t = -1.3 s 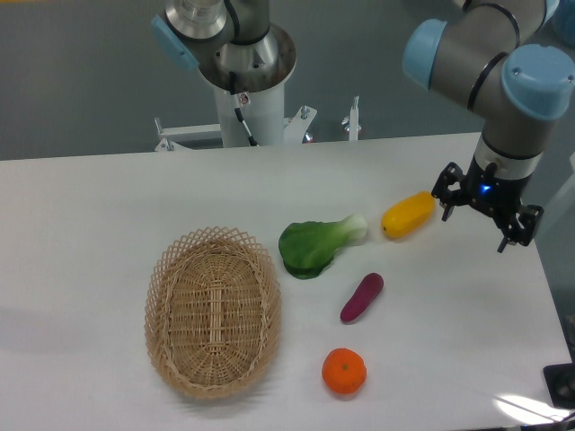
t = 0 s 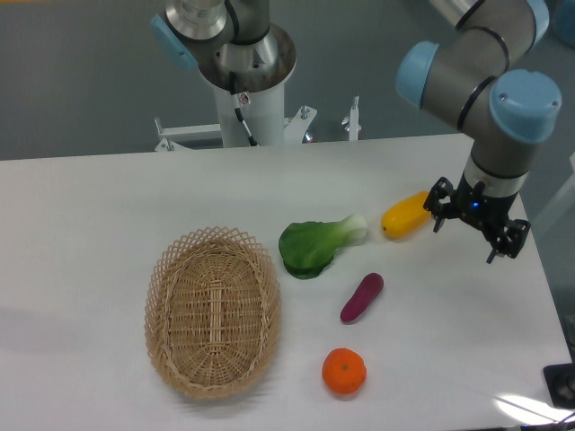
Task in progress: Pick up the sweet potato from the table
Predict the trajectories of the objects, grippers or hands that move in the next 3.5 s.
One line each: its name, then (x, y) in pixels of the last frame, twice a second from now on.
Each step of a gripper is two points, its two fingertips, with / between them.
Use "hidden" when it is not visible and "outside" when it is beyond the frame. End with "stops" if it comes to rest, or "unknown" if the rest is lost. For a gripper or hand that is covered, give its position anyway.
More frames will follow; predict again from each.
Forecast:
purple sweet potato: (361, 298) (361, 298) (361, 298) (361, 298) (361, 298) (366, 301) (397, 296) (455, 267)
gripper: (490, 258)/(440, 230) (469, 292)/(421, 267) (427, 296)/(382, 272) (389, 305)/(347, 281) (384, 305)/(345, 283) (374, 302)/(359, 294) (401, 301)/(387, 293) (467, 271)/(451, 263)

